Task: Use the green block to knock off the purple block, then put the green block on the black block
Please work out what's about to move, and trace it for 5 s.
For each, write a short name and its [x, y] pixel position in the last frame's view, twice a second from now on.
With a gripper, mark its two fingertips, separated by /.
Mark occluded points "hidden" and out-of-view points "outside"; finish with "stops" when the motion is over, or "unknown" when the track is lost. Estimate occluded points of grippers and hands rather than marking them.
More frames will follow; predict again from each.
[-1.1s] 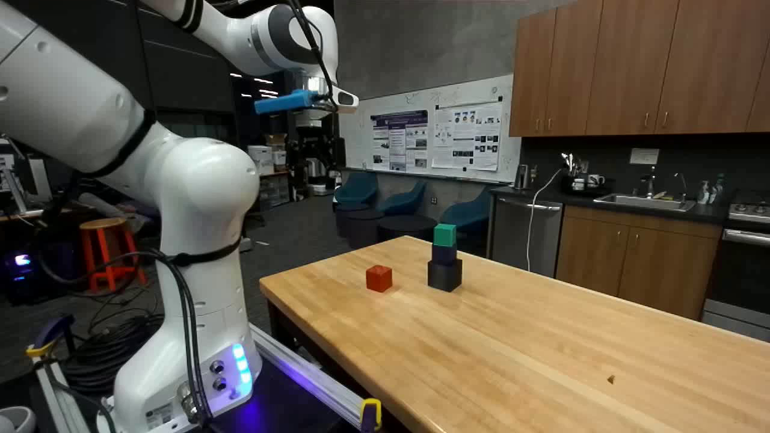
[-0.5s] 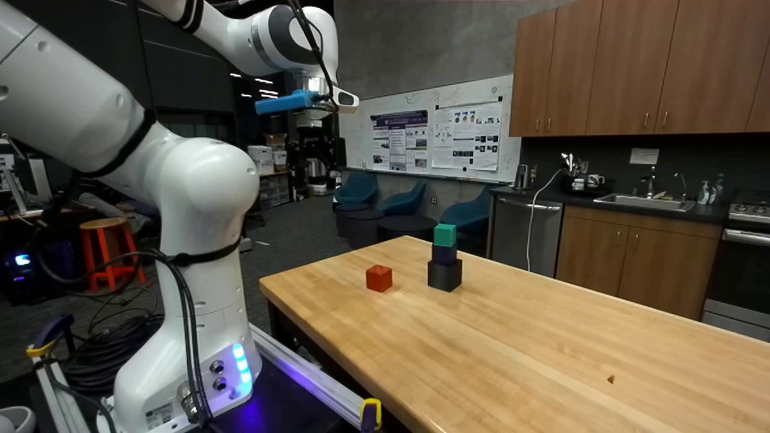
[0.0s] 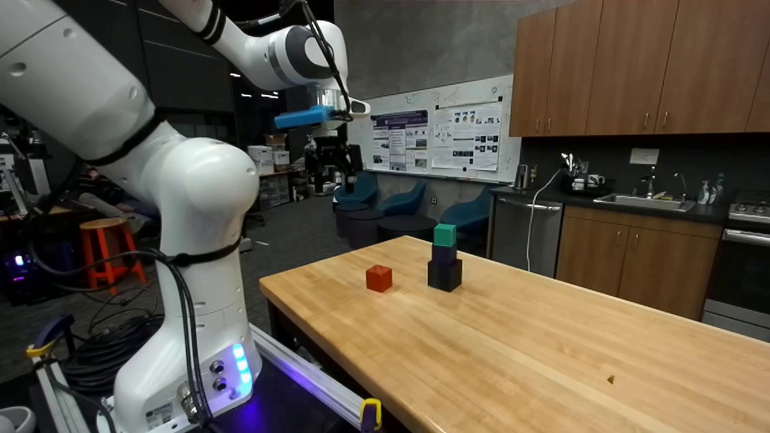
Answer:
green block: [445, 236] [445, 236] [445, 236] [445, 236] [445, 236] [444, 235] [449, 233] [459, 232] [468, 235] [463, 239] [448, 241]
purple block: [444, 253] [444, 253] [444, 253] [444, 253] [444, 253] [444, 253] [444, 253] [444, 253] [444, 253] [443, 252] [426, 251]
gripper: [349, 196]/[321, 195] [394, 194]/[365, 196] [437, 199]/[405, 201] [454, 208]/[421, 209] [455, 221]/[423, 218] [452, 233]/[428, 231] [452, 233]/[435, 231] [467, 231]/[449, 229] [474, 235]/[456, 232] [470, 240]/[452, 238] [454, 241]/[437, 238]

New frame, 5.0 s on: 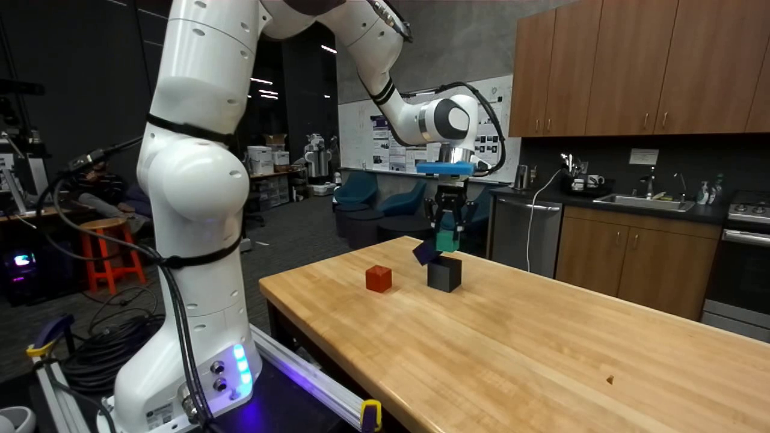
purple block: [426, 251] [384, 257] stops
gripper: [454, 241]/[437, 238] [440, 250]/[423, 246] [446, 249]/[429, 246] [453, 245]/[436, 242] [455, 244]/[437, 241] [455, 248]/[438, 245] [454, 252]/[437, 249] [453, 252]/[436, 249] [458, 252]/[430, 247] [459, 246]/[427, 240] [442, 228]/[413, 224]

